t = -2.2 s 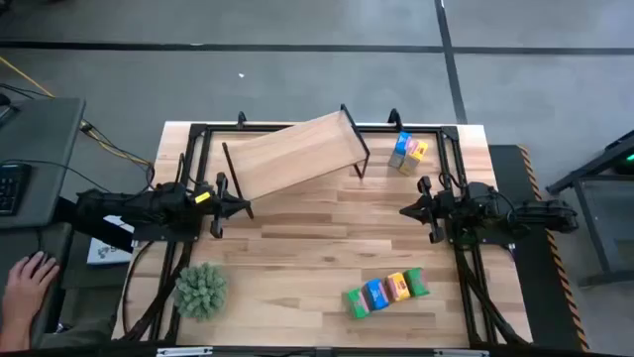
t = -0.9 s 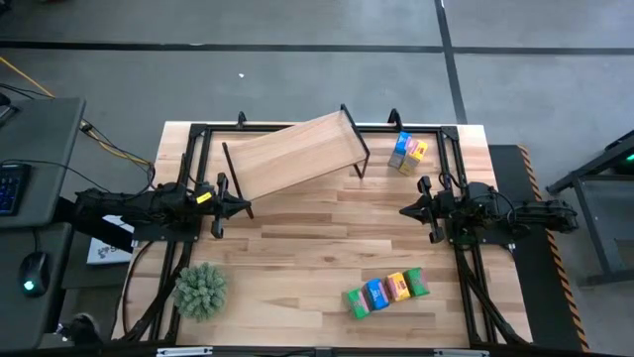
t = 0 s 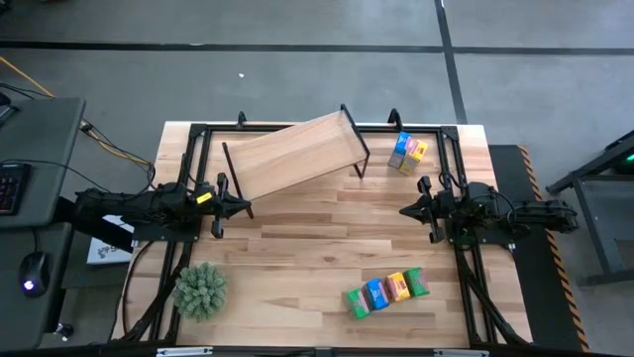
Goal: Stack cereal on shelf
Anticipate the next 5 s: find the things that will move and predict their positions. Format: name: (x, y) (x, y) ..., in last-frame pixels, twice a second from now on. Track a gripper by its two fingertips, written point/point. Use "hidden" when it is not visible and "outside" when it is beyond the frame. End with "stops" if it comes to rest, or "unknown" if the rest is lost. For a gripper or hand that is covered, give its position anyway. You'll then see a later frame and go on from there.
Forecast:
robot's right gripper: (399, 212)/(399, 212) (399, 212)/(399, 212) (399, 211)/(399, 211) (420, 181)/(420, 181) (400, 139)/(404, 136) (415, 138)/(434, 137) (415, 141)/(433, 144) (414, 145)/(431, 149) (413, 141)/(430, 146) (411, 145)/(428, 149) (415, 146)/(426, 148)

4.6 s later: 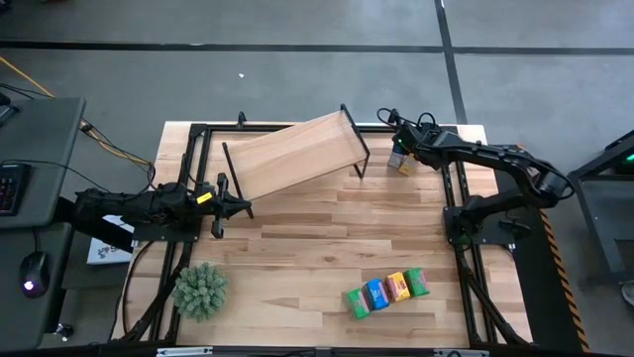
yellow cereal box: (413, 157) (422, 162) (409, 177) (363, 155) (337, 121) (337, 118) stops
robot's right gripper: (412, 145)/(428, 149) (417, 147)/(426, 148) (416, 168)/(423, 166) (345, 145)/(349, 141) (329, 107)/(336, 103) (329, 105)/(336, 101) (331, 106)/(338, 102) (326, 108)/(340, 100) (328, 106)/(341, 99) stops

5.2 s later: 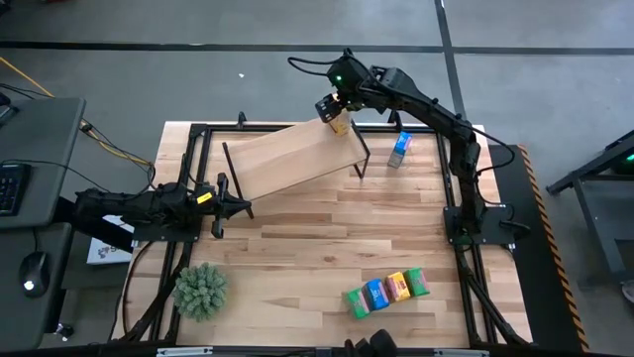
robot's left gripper: (251, 205)/(251, 205) (251, 205)/(251, 205) (251, 205)/(251, 205) (250, 212)/(250, 212) (242, 213)/(242, 213) (238, 182)/(238, 182) (278, 161)/(278, 161) (277, 157)/(277, 157) (284, 163)/(284, 163) stops
robot's right gripper: (328, 103)/(342, 95) (327, 105)/(340, 96) (325, 103)/(338, 94) (325, 103)/(338, 94) (325, 103)/(338, 94) (323, 106)/(336, 97) (358, 120)/(370, 107) (396, 178)/(409, 165) (405, 242)/(419, 233) (394, 278)/(411, 271) (391, 291)/(409, 285)

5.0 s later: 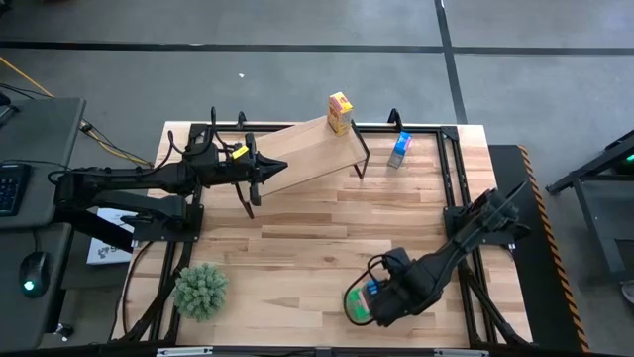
yellow cereal box: hidden hidden hidden hidden hidden hidden hidden (351, 231) (326, 150) (327, 126) (342, 138)
robot's left gripper: (287, 165)/(287, 165) (287, 165)/(287, 165) (287, 165)/(287, 165) (287, 165)/(287, 165) (287, 165)/(287, 165) (287, 165)/(287, 165) (287, 165)/(287, 165) (287, 165)/(287, 165) (276, 160)/(276, 160) (270, 159)/(271, 159) (270, 158)/(270, 158)
robot's right gripper: (391, 291)/(409, 285) (393, 290)/(410, 284) (393, 288)/(410, 282) (388, 284)/(406, 279) (388, 285)/(404, 279) (390, 283)/(403, 279) (389, 276)/(398, 273) (349, 225)/(357, 220) (327, 141)/(335, 135) (335, 130)/(342, 125) (347, 138)/(353, 131)

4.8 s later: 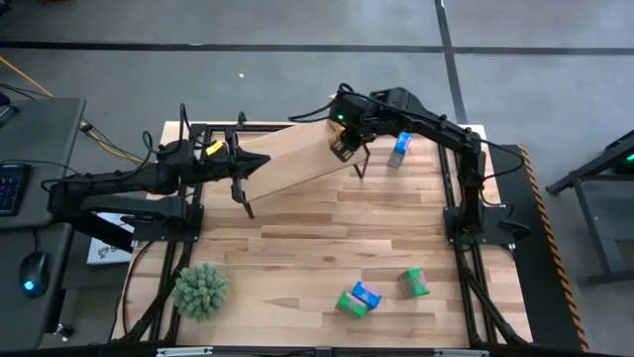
robot's right gripper: (348, 138)/(354, 131) (349, 139)/(349, 130) (351, 145)/(349, 136) (350, 146)/(348, 137) (349, 147)/(347, 137) (350, 148)/(347, 132) (353, 143)/(349, 127) (353, 143)/(348, 128) (354, 143)/(351, 127) (332, 93)/(344, 81) (331, 97)/(343, 89)

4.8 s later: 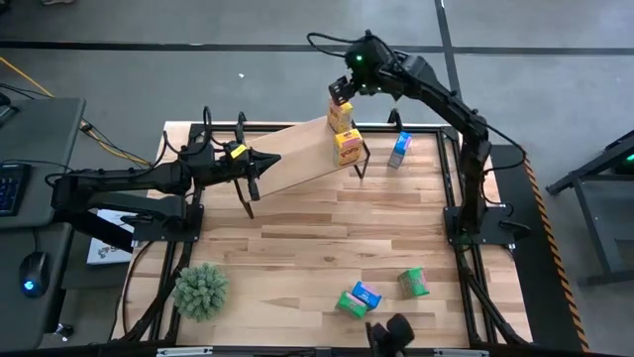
robot's right gripper: (338, 86)/(351, 79) (335, 97)/(348, 88) (333, 106)/(345, 97) (334, 107)/(346, 98) (332, 112)/(342, 100) (335, 112)/(340, 101) (337, 114)/(336, 102) (338, 115)/(334, 103) (339, 112)/(336, 100) (345, 122)/(342, 111) (345, 125)/(342, 114)

